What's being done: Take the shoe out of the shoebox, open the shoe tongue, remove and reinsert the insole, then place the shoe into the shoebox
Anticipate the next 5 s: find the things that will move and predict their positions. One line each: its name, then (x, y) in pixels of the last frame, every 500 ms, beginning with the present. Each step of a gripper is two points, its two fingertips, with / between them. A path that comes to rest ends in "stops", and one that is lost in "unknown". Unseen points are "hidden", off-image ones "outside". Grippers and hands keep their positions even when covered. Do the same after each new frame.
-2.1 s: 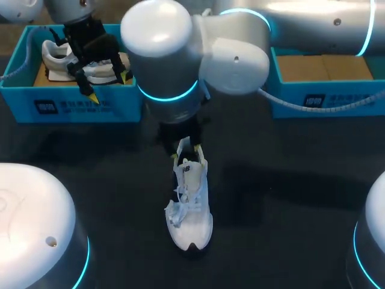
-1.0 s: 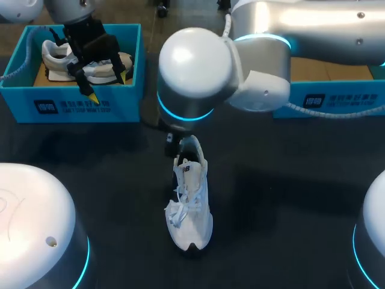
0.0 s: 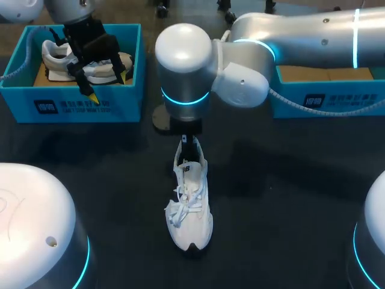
white sneaker with black accents: (190, 196) (190, 196) (198, 197) (222, 175) (236, 157) (258, 134) (303, 92) (320, 68) (337, 44) (357, 23) (370, 13)
robot's right gripper: (191, 157)/(190, 130) (192, 159)/(192, 139) (195, 151)/(195, 145) (213, 128)/(213, 123) (223, 110)/(223, 105) (250, 82)/(251, 76) (285, 50)/(285, 45) (307, 29)/(307, 24) outside outside outside

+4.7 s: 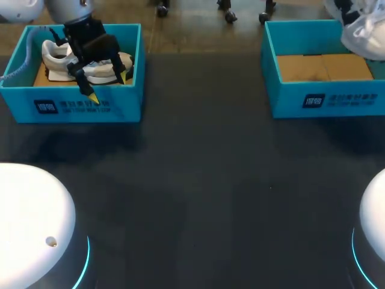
white sneaker with black accents: (366, 16) (374, 11) (372, 11) (355, 15) (335, 14) (328, 5) (325, 2) (330, 7) (334, 16) (337, 28) (337, 41)
robot's right gripper: outside outside outside outside outside outside outside outside (384, 8)/outside outside (384, 29)/outside

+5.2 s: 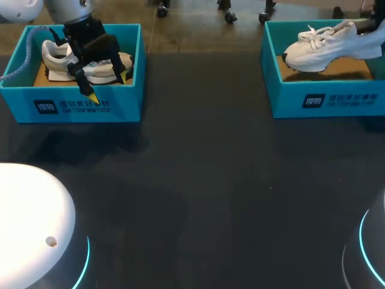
white sneaker with black accents: (337, 46) (335, 51) (337, 61) (335, 67) (333, 70) (333, 78) (332, 80) (331, 83) stops
robot's right gripper: (384, 36)/outside (382, 46)/outside (384, 63)/outside (379, 74)/(384, 74) (378, 77)/(383, 77) (377, 80)/(382, 80) (375, 90)/(380, 90) (374, 93)/(379, 93) (364, 88)/outside (369, 67)/outside (360, 53)/outside

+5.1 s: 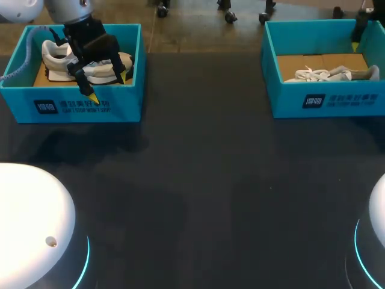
robot's left gripper: (121, 85)/(98, 102) (120, 84)/(96, 101) (91, 49)/(62, 61) (87, 43)/(58, 51) (74, 39)/(47, 39) (70, 41)/(43, 41) (63, 39)/(37, 37) (56, 44)/(33, 42) (58, 52)/(36, 51) (57, 61)/(37, 60) (57, 64)/(43, 64)

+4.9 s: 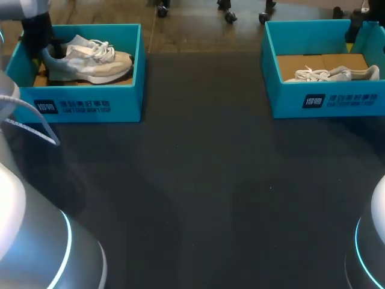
beige and white sneaker: (87, 62) (87, 57) (83, 39) (80, 16) (88, 5) (98, 11) (103, 31) (110, 49) (131, 89) (142, 114) (156, 134)
robot's left gripper: (58, 65)/(41, 65) (51, 60)/(46, 60) (46, 44)/(41, 45) (36, 20)/(30, 20) (42, 9)/(35, 9) (47, 10)/(40, 10) (50, 44)/(43, 44) (51, 60)/(43, 60) (69, 91)/(61, 91) (75, 99)/(67, 99) (96, 130)/(88, 130)

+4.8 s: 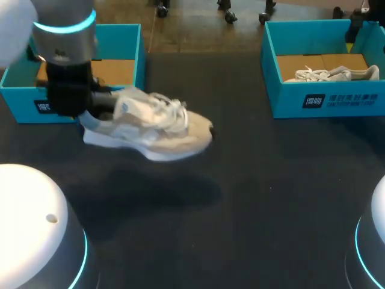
beige and white sneaker: (147, 125) (169, 147) (186, 165) (202, 184) (212, 196) (213, 199) (213, 202) stops
robot's left gripper: (81, 115)/(73, 115) (108, 142)/(101, 141) (123, 162)/(116, 161) (148, 179)/(141, 178) (157, 188)/(150, 188) (160, 192)/(153, 191) (172, 193)/(149, 191) (172, 178)/(138, 182) (155, 165)/(120, 177) (135, 163)/(104, 183) (134, 164)/(114, 187)

